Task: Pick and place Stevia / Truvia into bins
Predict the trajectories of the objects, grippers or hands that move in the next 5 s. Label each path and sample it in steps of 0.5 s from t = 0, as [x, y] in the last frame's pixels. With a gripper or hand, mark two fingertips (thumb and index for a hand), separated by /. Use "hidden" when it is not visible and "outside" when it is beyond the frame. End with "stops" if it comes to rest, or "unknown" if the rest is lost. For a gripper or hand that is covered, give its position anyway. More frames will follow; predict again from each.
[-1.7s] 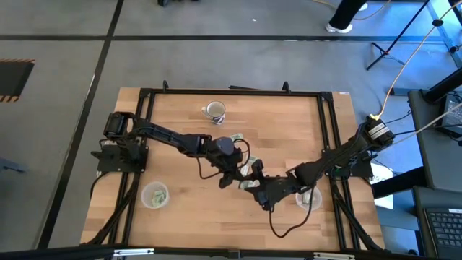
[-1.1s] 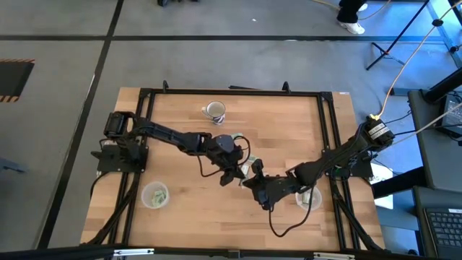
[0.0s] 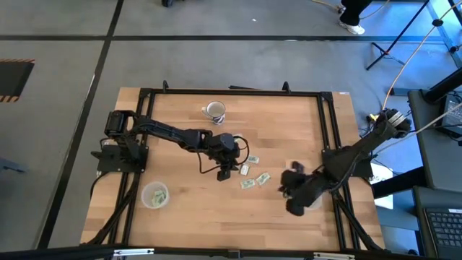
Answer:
light green Stevia packet: hidden hidden hidden hidden [229, 155] [229, 155] [229, 155] [229, 155] [223, 157] [195, 175] hidden
person's left hand: outside outside outside outside [346, 12]/[348, 15] [271, 32]/[272, 36] [195, 52]/[197, 57] [105, 77]/[106, 83] [34, 142]/[36, 150] outside outside
robot's left gripper: [238, 165]/[238, 169] [238, 165]/[238, 169] [238, 165]/[238, 169] [235, 164]/[235, 168] [225, 153]/[226, 157] [224, 156]/[225, 160] [222, 157]/[222, 158] [221, 159]/[221, 159] [222, 159]/[222, 159] [194, 175]/[194, 175] [162, 200]/[162, 200]
robot's right gripper: [279, 191]/[279, 191] [307, 192]/[307, 192] [306, 195]/[306, 194] [306, 199]/[309, 195] [296, 194]/[299, 190] [296, 194]/[298, 190] [296, 194]/[298, 190] [296, 194]/[298, 190] [293, 190]/[295, 186] [273, 188]/[274, 182] [265, 172]/[267, 167]

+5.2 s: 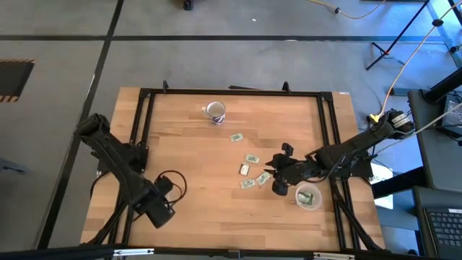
light green Stevia packet: [263, 178] [263, 178] [263, 178] [261, 179] [258, 180] [255, 181] [253, 182] [251, 182] [249, 183] [248, 184] [238, 189]
robot's left gripper: [158, 202]/[158, 202] [152, 197]/[152, 197] [154, 196]/[157, 199] [171, 186]/[173, 189] [176, 181]/[178, 184] [208, 176]/[208, 180] [239, 180]/[237, 183] [247, 180]/[245, 183] [248, 185]/[246, 188] [247, 188]/[247, 188] [244, 193]/[244, 193]
robot's right gripper: [264, 171]/[266, 165] [264, 172]/[265, 166] [264, 179]/[264, 173] [265, 178]/[266, 173] [266, 178]/[266, 176] [265, 176]/[265, 176] [255, 185]/[255, 184] [253, 186]/[253, 185] [252, 186]/[251, 186] [252, 186]/[251, 186] [253, 187]/[252, 181]

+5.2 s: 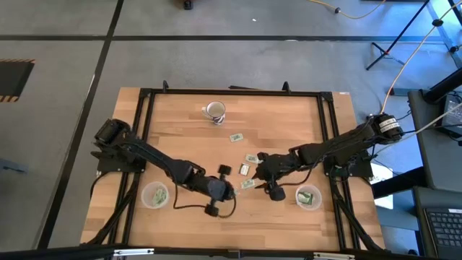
light green Stevia packet: [248, 183] [248, 183] [248, 183] [248, 183] [248, 183] [247, 183] [245, 183] [241, 189] [235, 199] [232, 205] [231, 206]
robot's left gripper: [234, 195]/[234, 195] [185, 191]/[185, 191] [159, 196]/[159, 196] [160, 198]/[160, 198] [160, 195]/[162, 197] [162, 192]/[165, 195] [178, 182]/[181, 186] [206, 183]/[205, 188] [218, 188]/[216, 192] [225, 192]/[223, 195] [228, 195]/[226, 198]
robot's right gripper: [256, 189]/[253, 180] [253, 187]/[251, 179] [252, 186]/[250, 178] [253, 186]/[251, 178] [253, 184]/[252, 176] [253, 182]/[252, 176] [252, 182]/[252, 181] [249, 184]/[249, 184] [241, 197]/[241, 197] [237, 205]/[237, 204] [234, 205]/[234, 205]

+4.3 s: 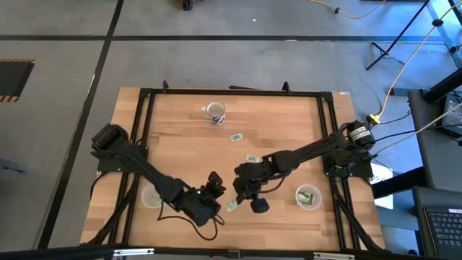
robot's left gripper: [226, 189]/[224, 192] [227, 194]/[226, 197] [228, 201]/[226, 204] [228, 205]/[227, 207] [226, 207]/[226, 207] [204, 188]/[204, 188] [164, 199]/[164, 200] [155, 193]/[155, 193] stops
robot's right gripper: [238, 202]/[238, 201] [234, 205]/[234, 205] [234, 205]/[234, 205] [233, 203]/[233, 203] [236, 202]/[234, 198] [247, 180]/[245, 170] [245, 175]/[243, 166] [245, 175]/[244, 166] [245, 176]/[243, 169] [245, 175]/[244, 170] [245, 173]/[245, 172]

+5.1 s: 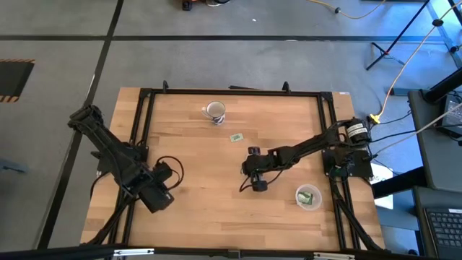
white and green Truvia packet: [245, 170] [267, 181] [288, 193] [300, 199] [300, 199] [300, 199] hidden hidden hidden hidden hidden
robot's left gripper: [161, 188]/[162, 190] [189, 173]/[190, 175] [211, 171]/[211, 173] [231, 179]/[231, 181] [242, 173]/[242, 174] [245, 166]/[245, 167] [250, 165]/[250, 166] [251, 157]/[251, 161] [249, 157]/[249, 160] [249, 159]/[249, 159] [246, 163]/[246, 163]
robot's right gripper: [245, 172]/[245, 172] [254, 180]/[253, 179] [296, 201]/[297, 200] [311, 193]/[311, 192] [307, 197]/[308, 196] [304, 198]/[307, 193] [298, 193]/[301, 188] [298, 192]/[301, 187] [298, 192]/[301, 187] [298, 192]/[301, 187] [293, 192]/[296, 186]

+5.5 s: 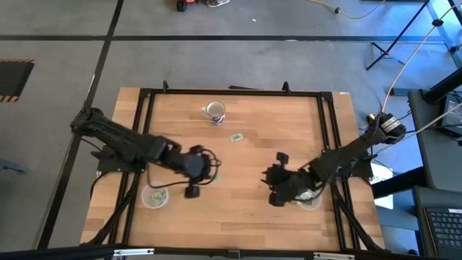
light green Stevia packet: [216, 178] [175, 189] [161, 193] hidden hidden hidden hidden hidden hidden [157, 195] [157, 195]
light green Stevia packet: [236, 137] [236, 137] [236, 137] [236, 137] [236, 137] [236, 137] [236, 137] [237, 146] [239, 167] [240, 190] [240, 198]
robot's left gripper: [211, 178]/[211, 178] [166, 198]/[166, 198] [151, 198]/[151, 198] [152, 195]/[154, 197] [155, 193]/[157, 196] [155, 195]/[158, 198] [155, 196]/[158, 198] [170, 198]/[171, 202] [205, 187]/[204, 192] [230, 184]/[229, 191] [240, 192]/[238, 199]
robot's right gripper: [262, 181]/[263, 175] [251, 163]/[252, 157] [244, 156]/[245, 150] [242, 148]/[243, 143] [239, 140]/[240, 135] [241, 139]/[242, 134] [242, 138]/[243, 136] [245, 141]/[245, 141] [241, 171]/[241, 171] [243, 195]/[243, 194] [243, 195]/[243, 194]

